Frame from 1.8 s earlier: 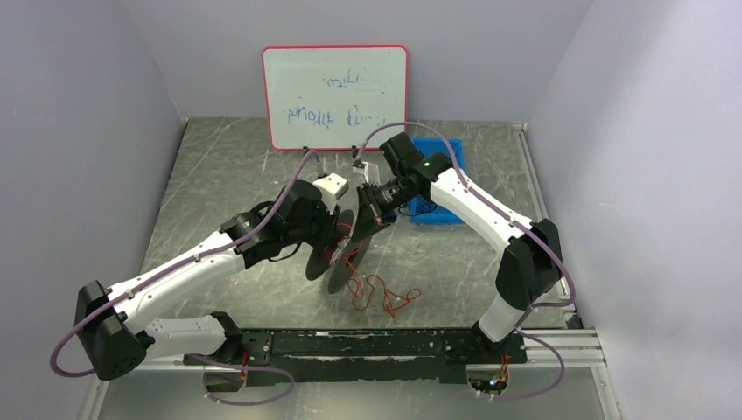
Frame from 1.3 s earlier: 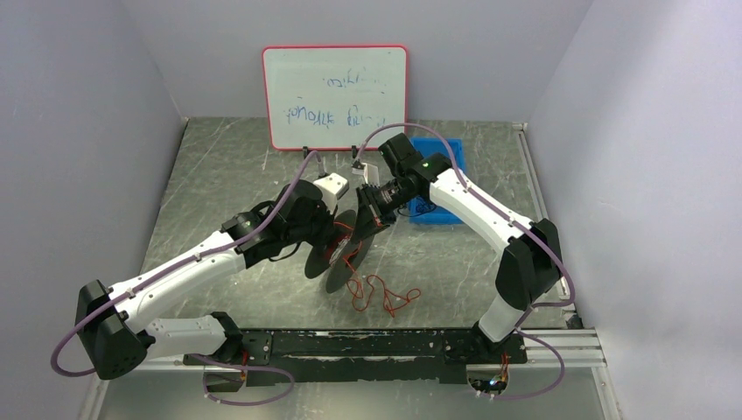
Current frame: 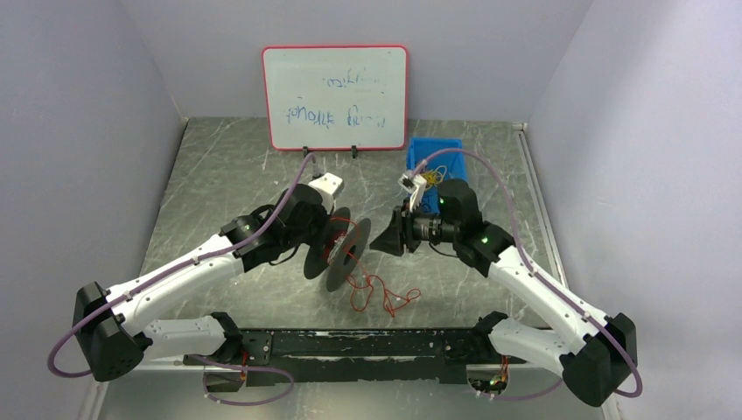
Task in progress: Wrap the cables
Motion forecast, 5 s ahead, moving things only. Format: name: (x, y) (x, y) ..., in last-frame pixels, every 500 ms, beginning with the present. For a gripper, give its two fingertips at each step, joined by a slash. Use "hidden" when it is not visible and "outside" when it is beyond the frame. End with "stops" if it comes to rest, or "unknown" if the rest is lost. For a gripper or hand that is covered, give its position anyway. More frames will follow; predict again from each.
black spool: (336, 248) (327, 234) (326, 233) (326, 231) (323, 231) (319, 233) (310, 248) (319, 257) (321, 246) (323, 223) (325, 209)
red cable: (371, 281) (363, 273) (360, 268) (358, 264) (362, 259) (368, 253) (377, 242) (380, 245) (377, 243) (367, 243) (359, 244)
robot's left gripper: (326, 226)/(327, 227) (316, 213)/(317, 214) (314, 209)/(315, 210) (312, 210)/(314, 210) (309, 207)/(310, 208) (300, 212)/(301, 212) (294, 225)/(295, 226) (302, 234)/(303, 235) (299, 222)/(299, 223) (294, 199)/(295, 199) (296, 188)/(297, 188)
robot's right gripper: (370, 245)/(377, 240) (364, 283)/(369, 271) (351, 288)/(360, 278) (338, 290)/(346, 282) (348, 279)/(348, 279) (382, 234)/(382, 234) (428, 213)/(428, 213) (441, 221)/(441, 221) (431, 236)/(431, 236) (402, 253)/(402, 253) (373, 272)/(373, 272)

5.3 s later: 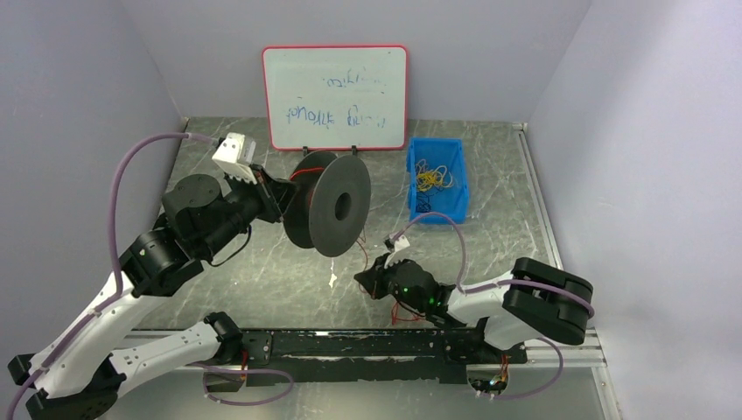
black spool: (327, 203) (312, 202) (299, 211) (301, 224) (310, 239) (318, 247) (330, 246) (328, 240) (324, 229) (321, 224) (320, 221)
red cable: (355, 244) (342, 247) (334, 254) (342, 264) (350, 260) (358, 245) (356, 243) (341, 236) (334, 234) (321, 224) (319, 220)
robot's left gripper: (296, 183)/(298, 183) (286, 183)/(287, 183) (279, 194)/(280, 194) (284, 203)/(285, 203) (303, 218)/(304, 218) (308, 225)/(309, 225) (316, 228)/(317, 229) (308, 218)/(309, 219) (302, 208)/(303, 208) (298, 202)/(300, 203) (295, 198)/(296, 199)
robot's right gripper: (356, 275)/(356, 275) (342, 282)/(342, 282) (336, 280)/(336, 280) (338, 261)/(338, 261) (352, 227)/(352, 227) (362, 212)/(362, 212) (369, 221)/(369, 220) (375, 240)/(384, 236) (372, 245)/(388, 238) (373, 255)/(387, 247) (361, 262)/(373, 254)

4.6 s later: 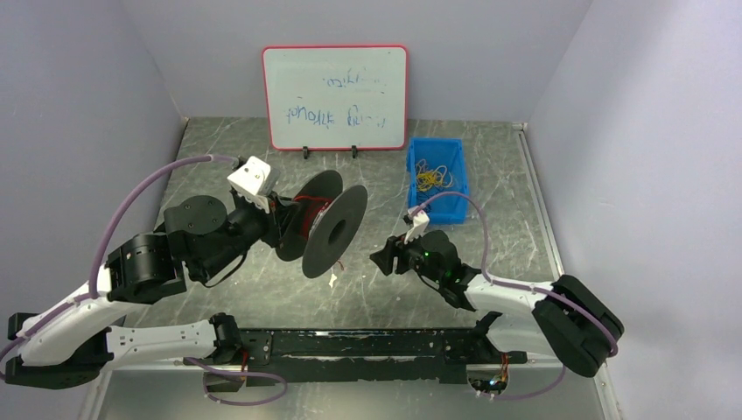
black spool: (321, 224) (320, 220) (319, 217) (320, 214) (320, 206) (318, 191) (313, 195) (307, 209) (310, 222) (315, 233) (320, 238)
red cable: (320, 223) (319, 220) (319, 218) (320, 218) (321, 221) (322, 228) (322, 239) (316, 255) (324, 247) (334, 230) (338, 228)
robot's left gripper: (299, 202)/(300, 202) (294, 197)/(295, 198) (293, 193)/(294, 194) (293, 192)/(294, 193) (291, 187)/(293, 188) (292, 167)/(293, 167) (290, 164)/(291, 164) (288, 176)/(289, 176) (298, 193)/(299, 193) (307, 202)/(308, 202) (310, 218)/(311, 219)
robot's right gripper: (371, 255)/(386, 248) (357, 262)/(369, 254) (338, 250)/(349, 244) (341, 245)/(345, 243) (347, 262)/(347, 262) (335, 299)/(335, 299) (329, 312)/(329, 312) (327, 305)/(327, 305) (342, 270)/(342, 270) (384, 212)/(384, 212) (395, 193)/(395, 193)

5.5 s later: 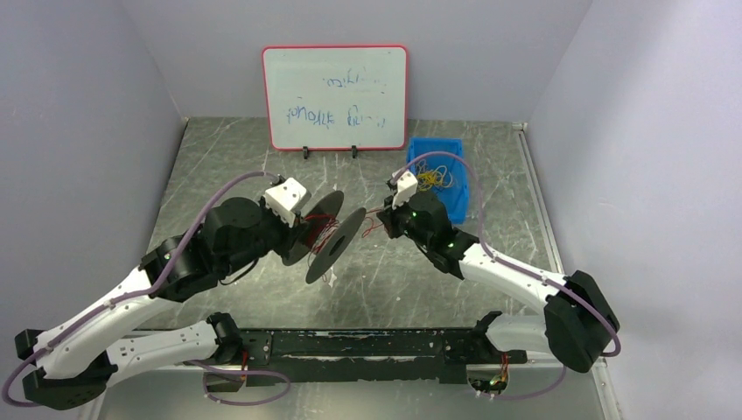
black spool: (325, 237) (320, 234) (324, 223) (325, 209) (326, 200) stops
red cable: (336, 230) (328, 229) (331, 218) (328, 209) (327, 205) (333, 205) stops
robot's left gripper: (306, 220)/(307, 221) (302, 213)/(303, 213) (303, 199)/(304, 200) (302, 184)/(303, 184) (302, 178)/(303, 179) stops
robot's right gripper: (380, 213)/(380, 213) (374, 242)/(376, 241) (378, 253)/(380, 252) (378, 253)/(386, 249) (377, 257)/(387, 251) (367, 251)/(377, 247) (361, 245)/(370, 245) (353, 242)/(362, 242) (354, 240)/(362, 241) (355, 241)/(364, 243) (359, 244)/(359, 244)

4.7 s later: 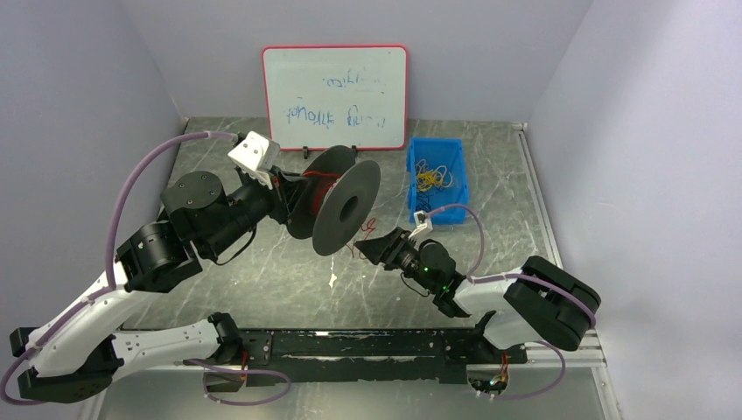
black spool: (333, 200) (330, 198) (321, 197) (311, 195) (303, 196) (305, 219) (315, 241) (324, 251) (329, 254) (334, 250) (340, 238)
red cable: (336, 205) (334, 203) (329, 213) (324, 224) (319, 234) (322, 238) (334, 236) (341, 231) (338, 239) (336, 241) (339, 234)
robot's left gripper: (308, 177)/(309, 178) (305, 176)/(306, 177) (296, 162)/(297, 162) (292, 152)/(293, 152) (290, 158)/(291, 158) (296, 186)/(297, 186) (309, 207)/(310, 208) (317, 224)/(318, 225) (318, 229)/(319, 230) (319, 227)/(320, 228) (328, 210)/(329, 210)
robot's right gripper: (357, 243)/(364, 244) (360, 245)/(360, 245) (358, 280)/(358, 280) (351, 303)/(351, 303) (349, 310)/(349, 310) (361, 269)/(361, 269) (375, 216)/(375, 216) (387, 180)/(387, 180) (393, 198)/(393, 198) (387, 230)/(387, 230) (376, 253)/(376, 253)

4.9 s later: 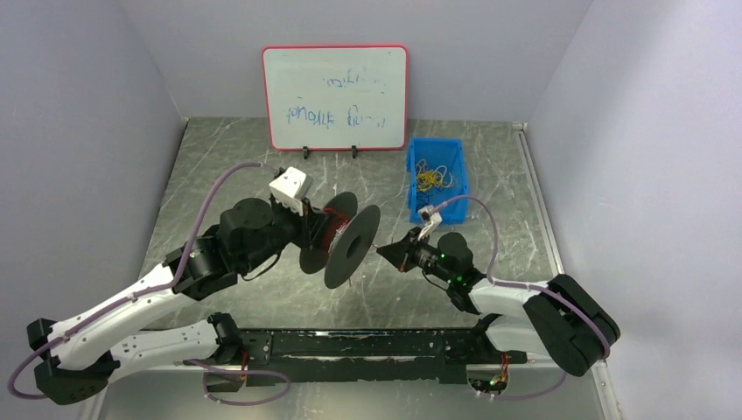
black spool: (340, 239) (342, 232) (340, 227) (337, 226) (343, 232) (345, 238) (339, 236) (340, 237) (352, 241) (360, 241) hidden
red cable: (339, 234) (342, 233) (343, 231) (342, 231) (348, 235) (349, 240) (344, 237) (345, 236) (356, 239) (364, 240) hidden
robot's left gripper: (325, 212)/(327, 213) (329, 197)/(330, 197) (329, 186)/(330, 186) (328, 189)/(329, 189) (331, 195)/(332, 195) (334, 200)/(335, 200) (328, 193)/(330, 194) (326, 200)/(328, 200) (338, 204)/(339, 204) (342, 206)/(343, 206) (341, 210)/(342, 210)
robot's right gripper: (378, 250)/(378, 250) (361, 273)/(361, 273) (351, 275)/(351, 275) (345, 273)/(345, 273) (354, 276)/(354, 276) (353, 279)/(353, 279) (350, 267)/(350, 267) (347, 265)/(347, 265) (352, 255)/(352, 255) (362, 247)/(362, 247) (363, 237)/(363, 237)

